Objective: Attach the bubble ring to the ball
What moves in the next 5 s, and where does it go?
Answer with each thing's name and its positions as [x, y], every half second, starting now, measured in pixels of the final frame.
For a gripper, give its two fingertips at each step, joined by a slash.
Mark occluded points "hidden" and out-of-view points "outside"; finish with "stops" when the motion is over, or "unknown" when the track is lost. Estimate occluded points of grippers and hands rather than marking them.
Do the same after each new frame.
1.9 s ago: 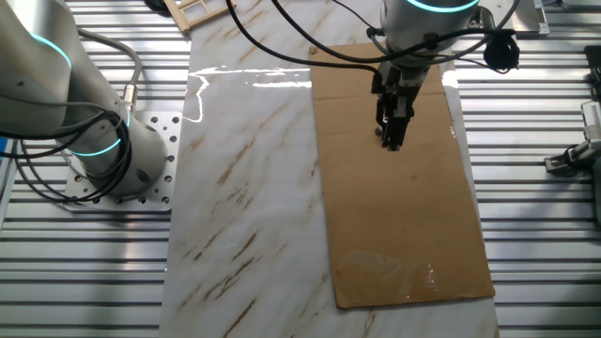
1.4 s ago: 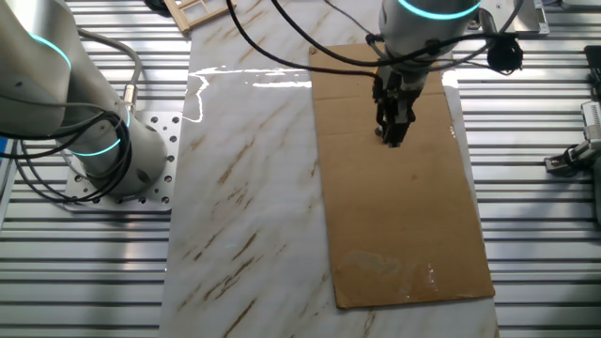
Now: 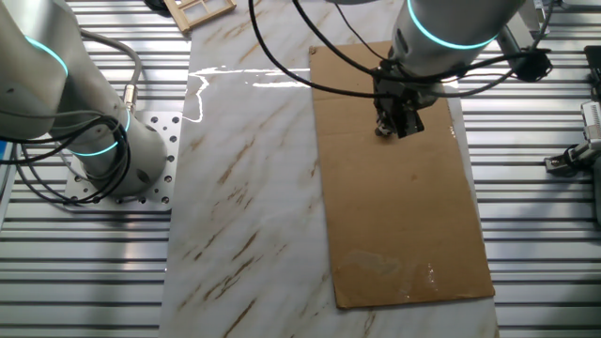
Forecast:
gripper: [381, 123]/[381, 123] [390, 119]/[390, 119] [410, 105]/[410, 105] [415, 94]/[415, 94] [415, 94]/[415, 94] [415, 94]/[415, 94] [426, 79]/[428, 87] [432, 71]/[434, 79] [429, 70]/[431, 78] stops

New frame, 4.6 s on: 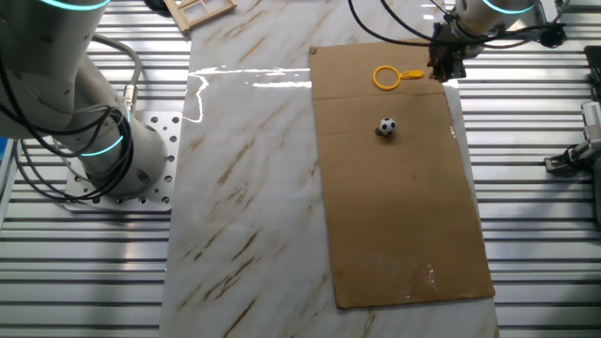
gripper: [430, 70]/[431, 78] [426, 69]/[427, 77] [414, 66]/[417, 82] [410, 66]/[413, 82] [410, 67]/[414, 82] [411, 72]/[413, 81] [411, 73]/[413, 81] [410, 74]/[412, 82] [411, 75]/[413, 81] [414, 74]/[415, 79] [417, 74]/[419, 78]

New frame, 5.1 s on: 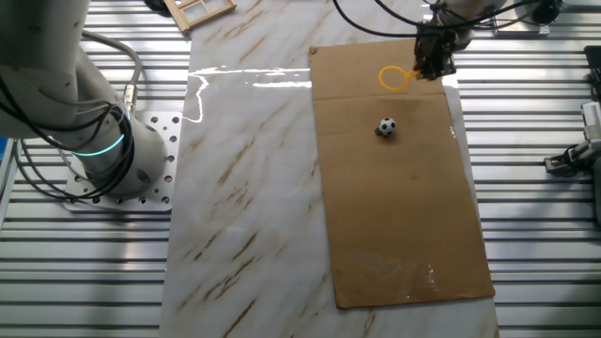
yellow bubble ring with handle: [404, 77] [403, 77] [403, 77] [398, 86] [393, 99] [393, 113] [395, 117] [397, 120] stops
gripper: [417, 74]/[419, 78] [416, 73]/[418, 78] [416, 73]/[418, 78] [414, 78]/[416, 83] [406, 96]/[409, 101] [407, 108]/[409, 113] [408, 112]/[411, 116] [410, 114]/[413, 118] stops

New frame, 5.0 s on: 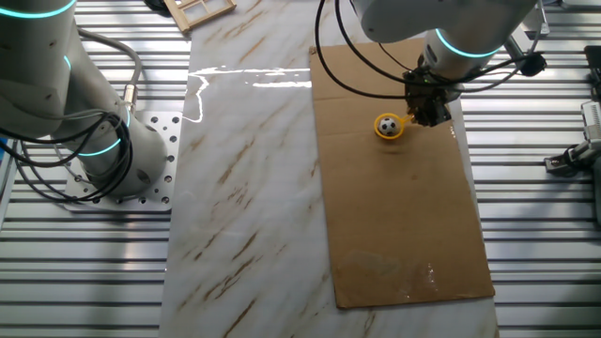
gripper: [412, 116]/[415, 121] [411, 118]/[414, 123] [410, 118]/[413, 123] [410, 118]/[412, 123] [409, 119]/[412, 123] [409, 119]/[412, 124] [408, 117]/[413, 125] [404, 109]/[409, 117] [402, 103]/[402, 103] [402, 104]/[402, 104] [408, 135]/[408, 135]

